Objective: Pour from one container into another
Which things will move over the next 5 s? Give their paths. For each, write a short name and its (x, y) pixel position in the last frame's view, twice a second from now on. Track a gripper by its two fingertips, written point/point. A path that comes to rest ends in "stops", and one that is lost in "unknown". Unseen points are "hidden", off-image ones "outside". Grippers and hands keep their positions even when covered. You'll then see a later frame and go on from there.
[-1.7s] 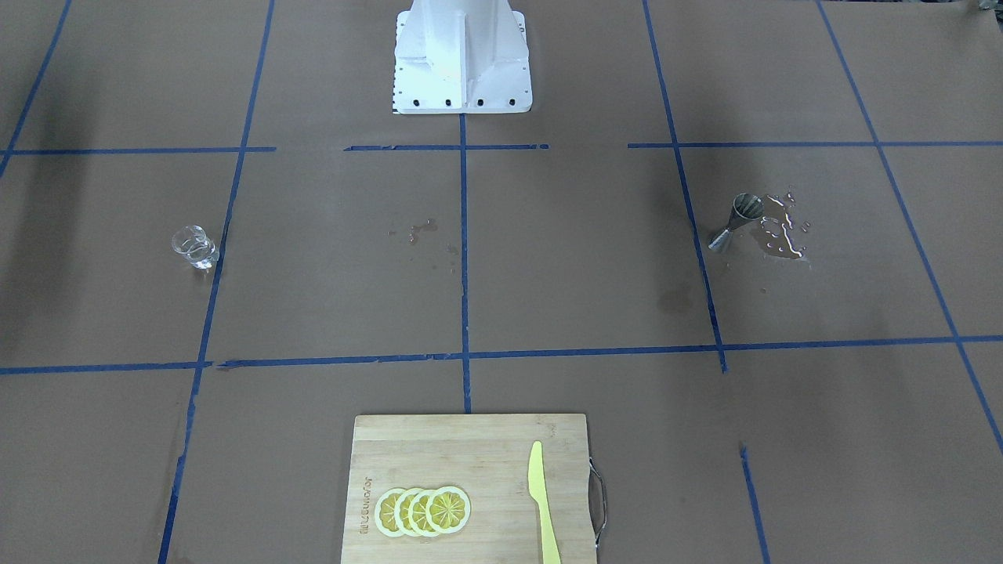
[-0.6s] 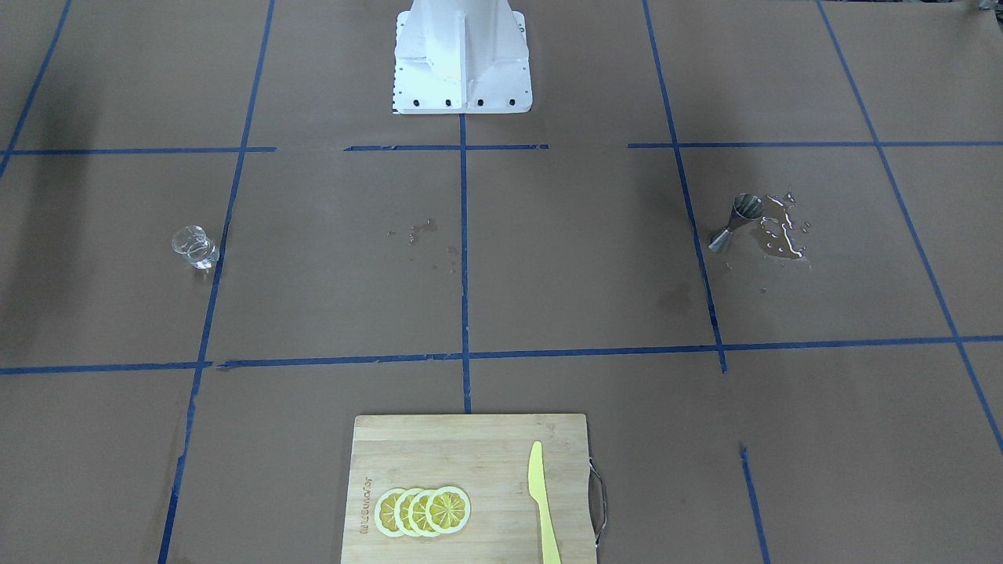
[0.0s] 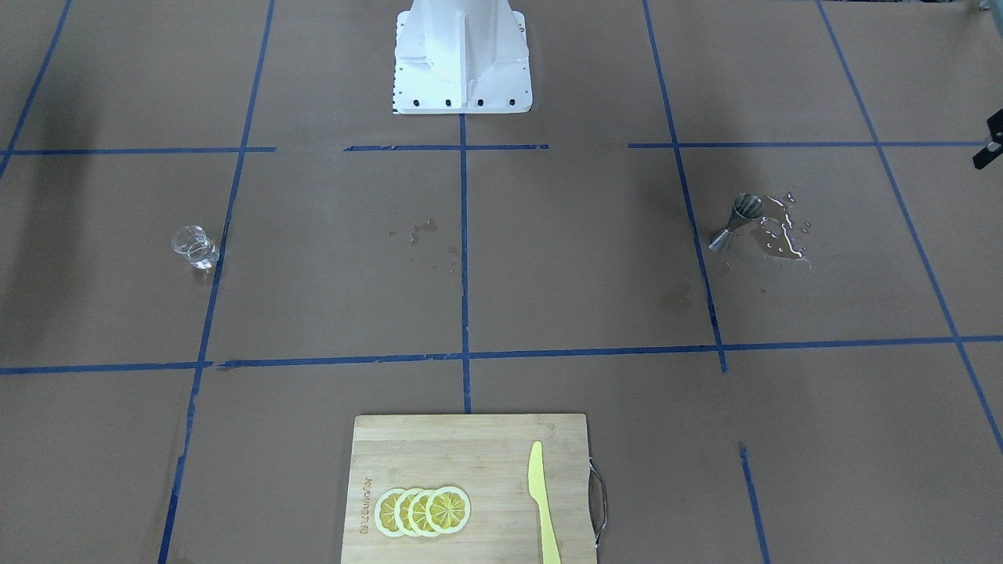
robot's left gripper: outside/(959, 173) (882, 218)/(828, 198) (834, 215)/(782, 197) (811, 207)/(755, 195) (794, 197)/(739, 187) (788, 199)/(734, 192) (779, 212)/(726, 206) (763, 225)/(712, 220) (757, 231)/(715, 227) stops

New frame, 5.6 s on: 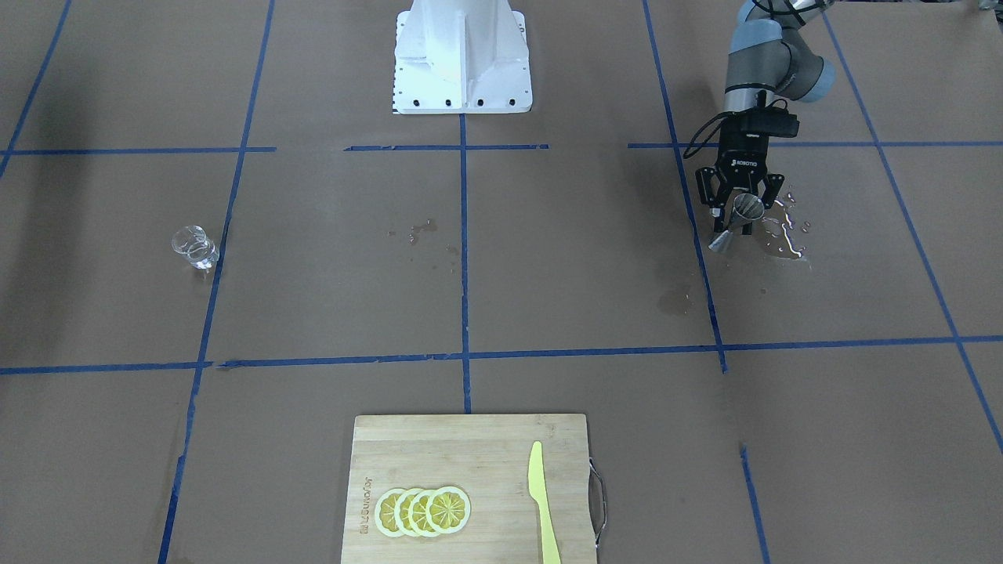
steel jigger: (735, 221) (734, 220) (733, 219) (732, 218) (687, 214) (637, 210) (589, 217) (563, 227) (558, 233) (553, 239) (551, 240)
robot's left gripper: (747, 236)/(718, 233) (736, 237)/(725, 236) (737, 236)/(725, 235) (734, 233)/(722, 232) (691, 231)/(679, 229) (635, 225)/(622, 222) (580, 231)/(567, 227) (563, 249)/(550, 245) (556, 255)/(543, 251) stops
robot's right gripper: outside outside outside outside outside (35, 196)/outside (141, 199)/(86, 219) (232, 181)/(176, 201) (244, 181)/(188, 196) (232, 186)/(173, 192) (225, 196)/(168, 200)

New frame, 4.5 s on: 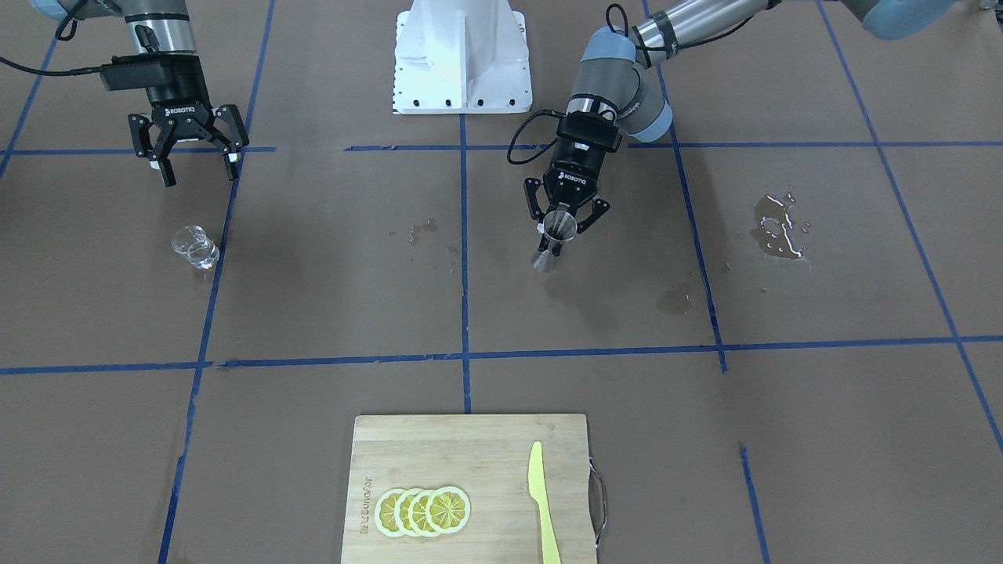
clear glass cup: (196, 248) (196, 248) (196, 248) (196, 248) (196, 248) (196, 248) (196, 248) (196, 248) (197, 246) (200, 242) (209, 232)
robot's right gripper: (232, 186)/(173, 192) (225, 197)/(168, 200) (232, 212)/(176, 215) (230, 219)/(175, 221) (229, 237)/(174, 237) (229, 253)/(175, 251) (223, 259)/(171, 257) (222, 262)/(173, 260) (216, 266)/(178, 265) (219, 261)/(188, 262) (223, 255)/(192, 259)

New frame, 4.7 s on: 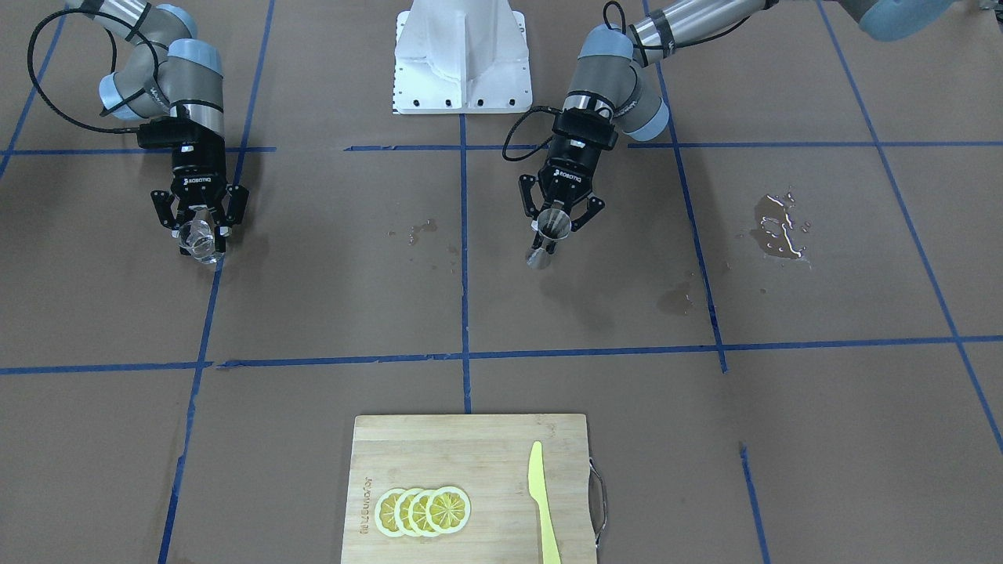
steel jigger: (547, 238) (539, 231) (532, 223) (515, 211) (495, 198) (474, 185) (448, 174) (433, 171) stops
clear glass cup: (201, 241) (213, 227) (226, 214) (257, 198) (295, 181) (333, 164) (359, 147) (374, 136) (385, 131) (391, 129) (395, 127)
robot's left gripper: (549, 254)/(537, 250) (548, 252)/(536, 248) (536, 241)/(523, 236) (530, 233)/(517, 228) (518, 226)/(506, 221) (460, 190)/(450, 182) (431, 175)/(424, 166) (429, 187)/(422, 178) (427, 191)/(420, 182) stops
robot's right gripper: (219, 259)/(188, 262) (225, 252)/(194, 257) (244, 232)/(210, 239) (279, 212)/(246, 221) (336, 188)/(304, 200) (377, 167)/(346, 180) (391, 155)/(359, 166) (395, 141)/(362, 150) (405, 143)/(373, 149) (416, 148)/(385, 153) (412, 142)/(383, 143)

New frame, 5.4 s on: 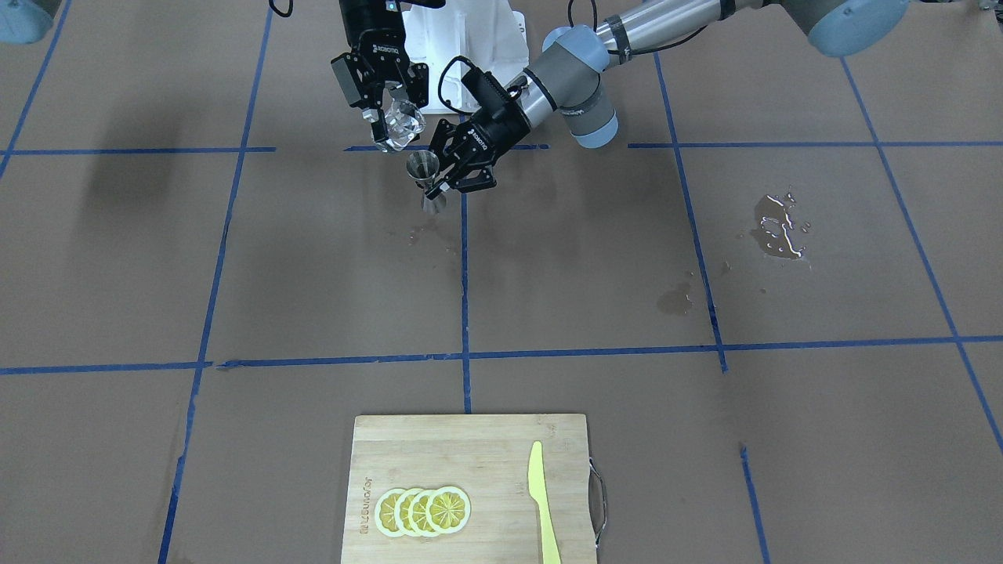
clear glass cup: (398, 125) (392, 127) (386, 128) (380, 130) stops
robot's left gripper: (424, 196)/(417, 187) (424, 195)/(417, 186) (424, 195)/(417, 185) (423, 194)/(416, 185) (424, 194)/(417, 185) (424, 194)/(417, 185) (424, 194)/(417, 185) (424, 194)/(417, 185) (423, 193)/(416, 184) (424, 192)/(418, 183) (444, 202)/(435, 194)
robot's right gripper: (416, 140)/(388, 140) (409, 145)/(384, 143) (400, 145)/(378, 141) (390, 145)/(370, 140) (384, 145)/(368, 139) (386, 144)/(371, 137) (384, 145)/(372, 139) (383, 145)/(373, 138) (383, 145)/(373, 138) (387, 144)/(368, 138) (388, 146)/(357, 145)

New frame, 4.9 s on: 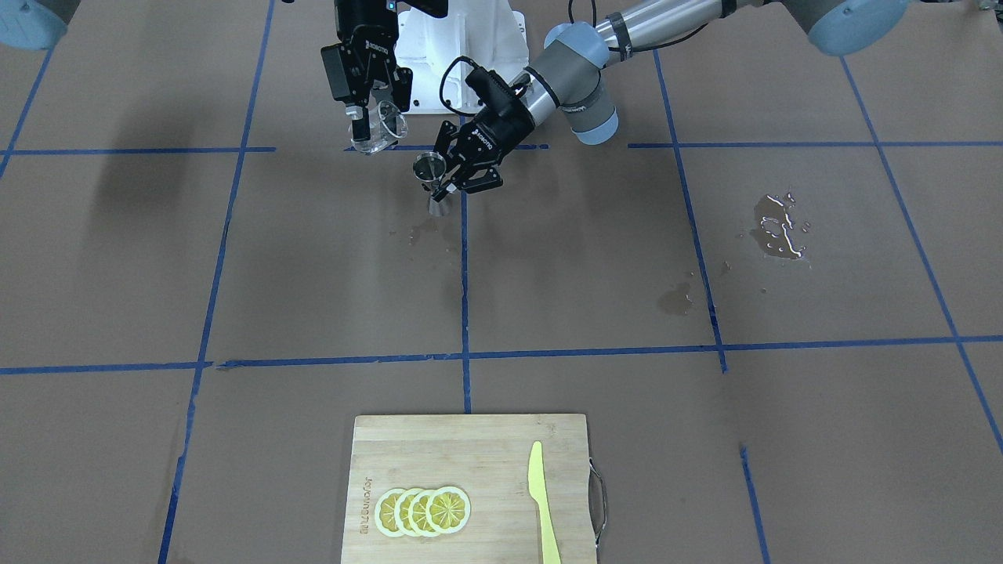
steel jigger: (433, 183) (515, 191) (597, 198) (673, 204) (718, 206) (764, 207) (791, 209) (785, 212) (780, 213) stops
clear glass cup: (378, 127) (353, 136) (328, 145) (307, 152) stops
robot's left gripper: (440, 202)/(431, 193) (493, 209)/(483, 203) (593, 218)/(580, 214) (683, 221)/(670, 218) (744, 220)/(731, 217) (782, 220)/(770, 218) (794, 223)/(782, 221) (785, 225)/(773, 224) (781, 225)/(769, 224) stops
robot's right gripper: (390, 146)/(360, 143) (356, 158)/(321, 160) (333, 166)/(298, 168) (322, 169)/(287, 171) stops

